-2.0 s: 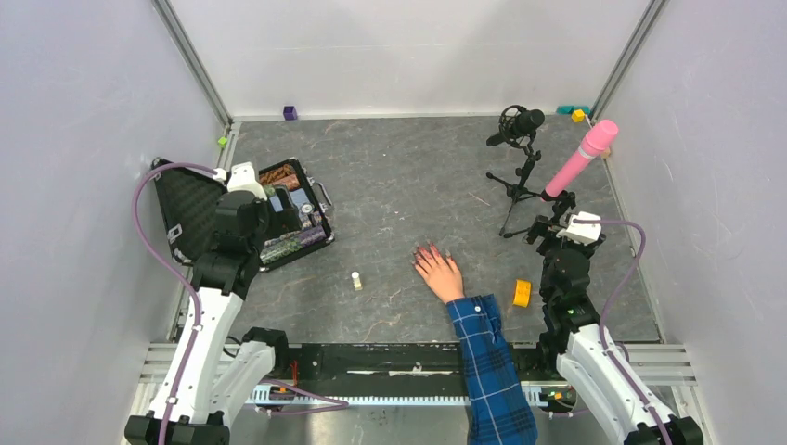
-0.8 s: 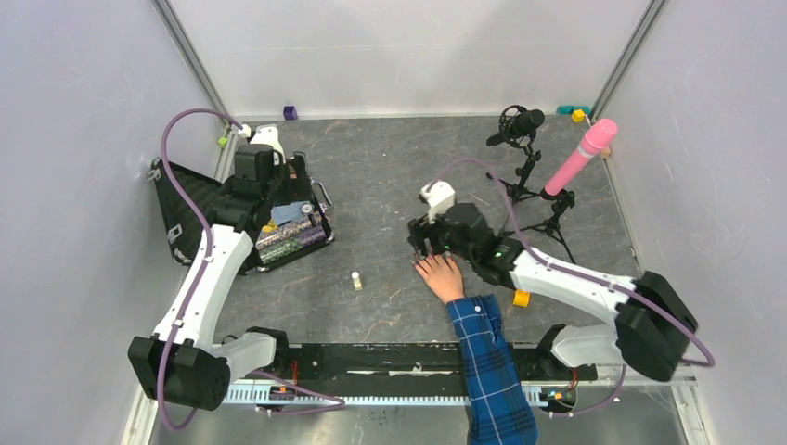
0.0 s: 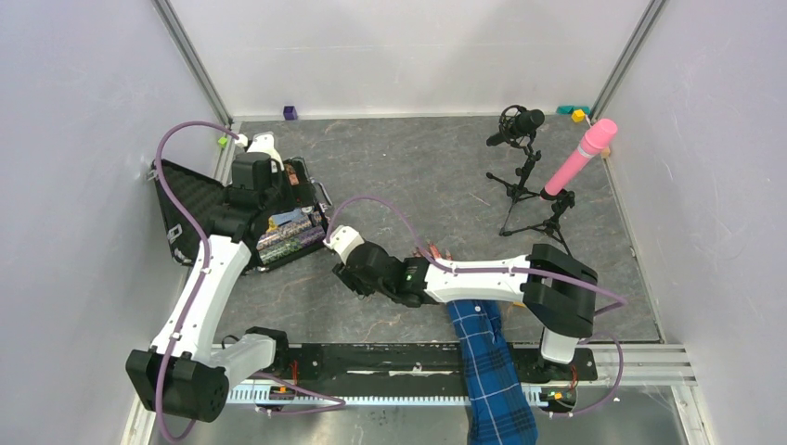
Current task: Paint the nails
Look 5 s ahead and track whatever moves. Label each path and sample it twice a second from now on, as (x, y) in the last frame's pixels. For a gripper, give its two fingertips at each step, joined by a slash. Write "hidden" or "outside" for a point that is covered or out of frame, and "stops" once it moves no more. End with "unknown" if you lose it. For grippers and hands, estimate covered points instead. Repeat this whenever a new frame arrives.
robot's left gripper: (278, 196)/(312, 189) (280, 197)/(314, 190) (281, 198)/(315, 192) (317, 202)/(352, 211) (384, 227)/(408, 259) (394, 216)/(414, 240) (398, 220)/(412, 237) (399, 223)/(407, 233) (399, 228)/(407, 240) (407, 247)/(412, 257) (415, 268)/(418, 279)
robot's right gripper: (351, 278)/(364, 264) (348, 280)/(358, 269) (359, 270)/(360, 269) (401, 221)/(402, 221) (409, 207)/(410, 206) (408, 209)/(409, 208) (407, 214)/(409, 214) (404, 219)/(405, 218) (404, 221)/(405, 220) (404, 231)/(406, 230) (407, 251)/(407, 249)

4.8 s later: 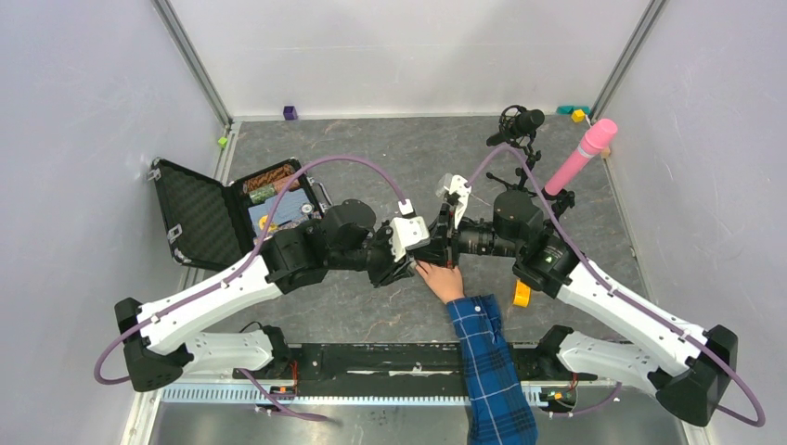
robot's left gripper: (413, 264)/(416, 275) (418, 261)/(420, 271) (425, 247)/(428, 255) (418, 239)/(423, 246) (415, 236)/(420, 243) (404, 224)/(428, 252) (407, 223)/(424, 242) (416, 230)/(425, 240) (418, 234)/(422, 239) (421, 250)/(424, 256) (424, 272)/(424, 278)
robot's right gripper: (405, 247)/(406, 245) (409, 247)/(413, 234) (426, 231)/(444, 207) (426, 216)/(443, 199) (409, 224)/(421, 213) (414, 217)/(414, 216) (419, 213)/(420, 212) (417, 213)/(419, 212) (417, 212)/(418, 211) (416, 229)/(416, 227) (416, 253)/(416, 249)

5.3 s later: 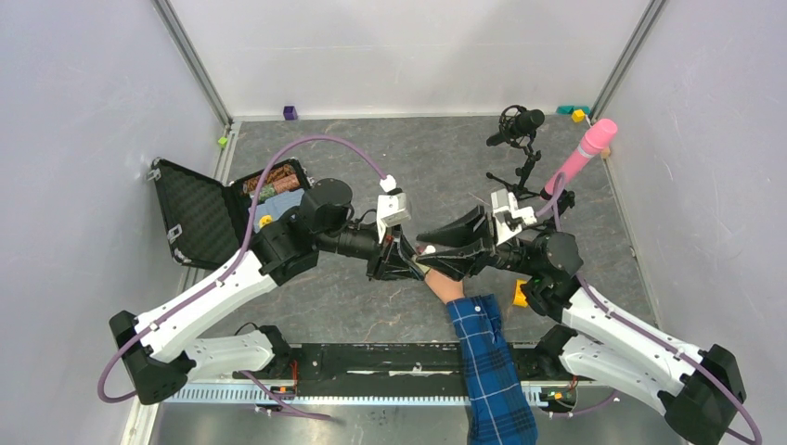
nail polish bottle with white cap: (423, 259) (413, 231) (407, 218) (407, 220) (407, 220) (405, 222) (405, 225) (405, 233) (412, 254) (414, 253) (411, 233)
robot's left gripper: (425, 269)/(426, 276) (417, 240)/(420, 245) (404, 227)/(409, 231) (404, 229)/(409, 233) (404, 229)/(409, 234) (403, 231)/(408, 235) (402, 232)/(407, 237) (408, 242)/(411, 247) (417, 270)/(418, 276) (420, 270)/(421, 276) (415, 241)/(417, 248)
robot's right gripper: (417, 254)/(418, 235) (430, 222)/(452, 194) (420, 217)/(438, 201) (407, 212)/(416, 204) (405, 212)/(411, 206) (403, 210)/(406, 206) (402, 209)/(403, 209) (403, 219)/(403, 219) (406, 246)/(406, 246) (409, 251)/(408, 244) (408, 246)/(412, 210)

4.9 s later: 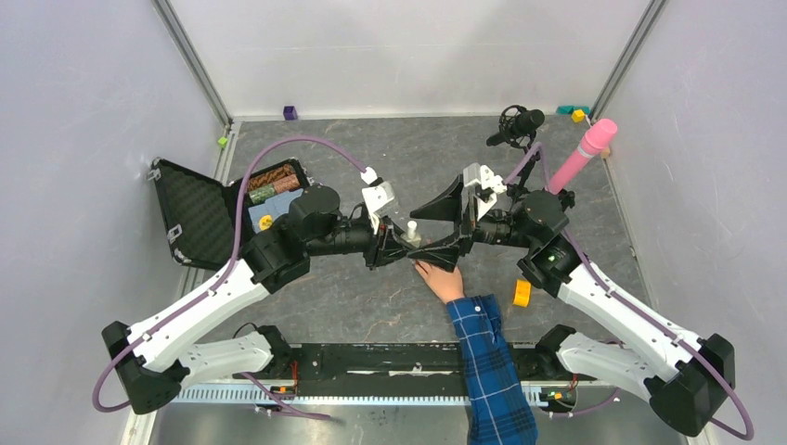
nail polish bottle with white cap: (412, 235) (402, 220) (402, 220) (402, 222) (402, 224) (404, 225) (414, 243) (419, 254) (415, 234) (407, 219) (407, 223)
robot's left gripper: (415, 243)/(418, 249) (405, 228)/(409, 233) (404, 229)/(408, 234) (403, 228)/(407, 233) (404, 230)/(408, 235) (405, 232)/(409, 237) (419, 250)/(421, 256) (422, 266)/(422, 273) (418, 244)/(420, 250) (407, 226)/(411, 231) (410, 228)/(414, 233)
robot's right gripper: (408, 249)/(411, 213) (411, 215)/(423, 194) (408, 206)/(417, 196) (397, 215)/(407, 205) (397, 212)/(406, 204) (402, 210)/(403, 209) (410, 227)/(411, 226) (413, 247)/(413, 245) (413, 199)/(429, 171) (408, 210)/(427, 198) (404, 211)/(418, 204)

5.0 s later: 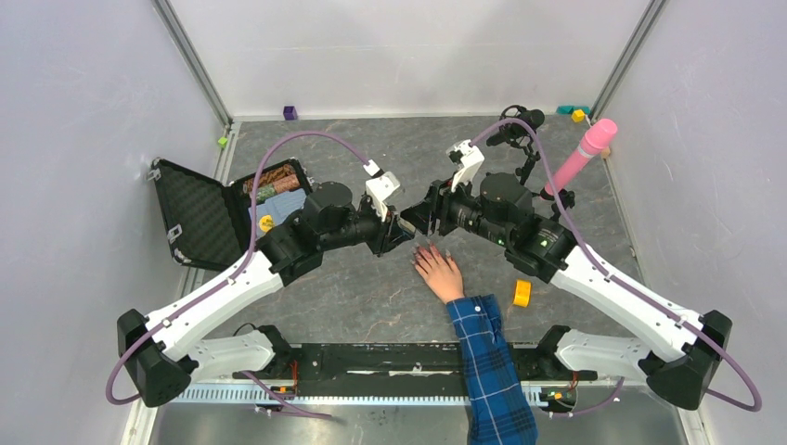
nail polish bottle with white cap: (407, 224) (408, 227) (414, 238) (419, 250) (416, 235) (407, 220) (406, 223) (405, 225) (408, 235) (415, 251) (416, 262)
robot's left gripper: (410, 229)/(414, 234) (410, 232)/(414, 237) (420, 247)/(422, 253) (424, 261)/(425, 267) (419, 241)/(421, 247) (408, 230)/(412, 235) (408, 230)/(412, 235) (408, 231)/(412, 236) (412, 236)/(415, 241) (418, 261)/(418, 267) (420, 271)/(420, 277)
robot's right gripper: (403, 211)/(416, 204) (407, 211)/(407, 211) (411, 224)/(412, 224) (412, 241)/(413, 236) (423, 214)/(445, 187) (413, 209)/(426, 200) (403, 214)/(414, 207) (397, 217)/(406, 212) (403, 217)/(406, 214) (406, 244)/(407, 239) (407, 247)/(415, 214)

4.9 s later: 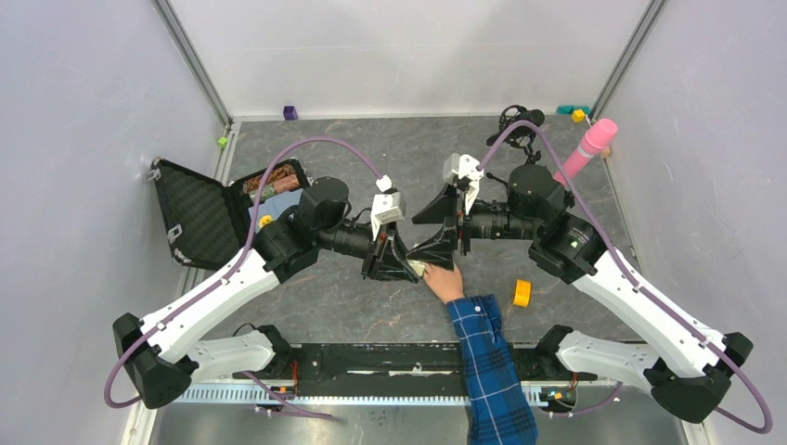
nail polish bottle with white cap: (417, 264) (412, 239) (409, 230) (407, 230) (407, 232) (407, 234) (408, 241) (409, 258) (409, 268) (408, 248) (400, 230)
robot's left gripper: (420, 272)/(420, 278) (414, 250)/(417, 255) (414, 238)/(417, 242) (413, 240)/(417, 244) (413, 242)/(417, 246) (413, 243)/(417, 247) (414, 245)/(417, 249) (417, 268)/(417, 273) (416, 280)/(415, 286) (417, 260)/(418, 266) (400, 231)/(404, 235)
robot's right gripper: (407, 251)/(413, 219) (419, 214)/(438, 192) (410, 221)/(423, 210) (402, 224)/(411, 217) (400, 223)/(407, 218) (398, 224)/(405, 219) (401, 224)/(403, 222) (398, 248)/(399, 244) (397, 262)/(397, 258) (397, 240)/(407, 206) (408, 207)/(428, 189)

